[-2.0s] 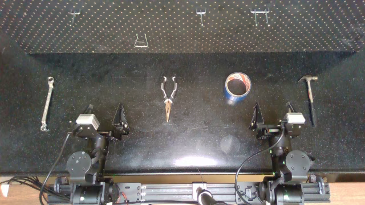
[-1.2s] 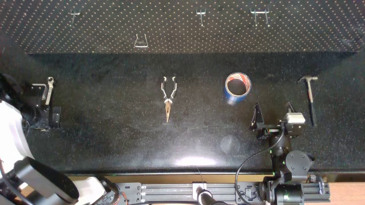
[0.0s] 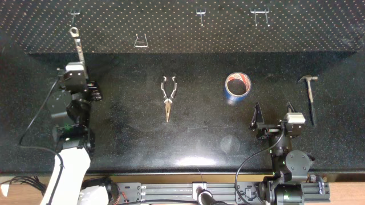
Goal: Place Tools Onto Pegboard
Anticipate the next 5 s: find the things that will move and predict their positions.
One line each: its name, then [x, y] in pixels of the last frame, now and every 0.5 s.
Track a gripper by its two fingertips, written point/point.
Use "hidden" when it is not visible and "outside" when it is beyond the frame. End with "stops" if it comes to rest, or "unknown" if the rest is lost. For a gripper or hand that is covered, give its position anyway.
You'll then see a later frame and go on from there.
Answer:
silver ring wrench: [80, 54] [78, 51] [77, 39] [86, 30] stops
black and white needle-nose pliers: [168, 97] [168, 97] [168, 97] [168, 97] [168, 97] [168, 97] [168, 97] [149, 67] [130, 37] [130, 33] [135, 34]
left gripper: [82, 64]/[86, 64] [79, 61]/[83, 61] [78, 48]/[83, 48] [102, 83]/[129, 94] [159, 92]/[182, 92] [158, 91]/[180, 92] [161, 91]/[175, 91] [141, 62]/[157, 60] [122, 33]/[139, 30] [112, 47]/[132, 45] [104, 73]/[129, 72]

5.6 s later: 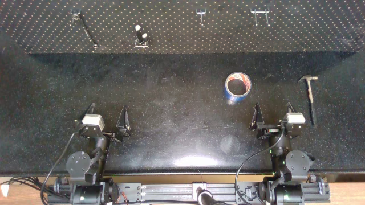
blue tape roll: [237, 87] [237, 87] [236, 89] [213, 49] [196, 19] [201, 27] [200, 23] stops
claw hammer with black handle: [310, 97] [310, 97] [310, 97] [310, 97] [310, 97] [310, 97] [310, 97] [310, 97] [291, 70] [265, 31] [258, 27]
right gripper: [257, 102]/[288, 101] [220, 93]/[239, 87] [224, 94]/[230, 92] [202, 53]/[207, 52] [183, 25]/[190, 22] [202, 53]/[220, 46] [293, 109]/[316, 110] [303, 107]/[318, 107] [289, 82]/[294, 81] [258, 50]/[268, 47] [247, 63]/[275, 55]

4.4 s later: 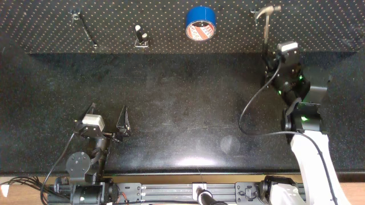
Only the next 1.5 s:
claw hammer with black handle: [266, 32] [258, 27] stops
right gripper: [263, 48]/[268, 47] [240, 54]/[267, 44] [273, 96]/[309, 99] [266, 101]/[300, 103]

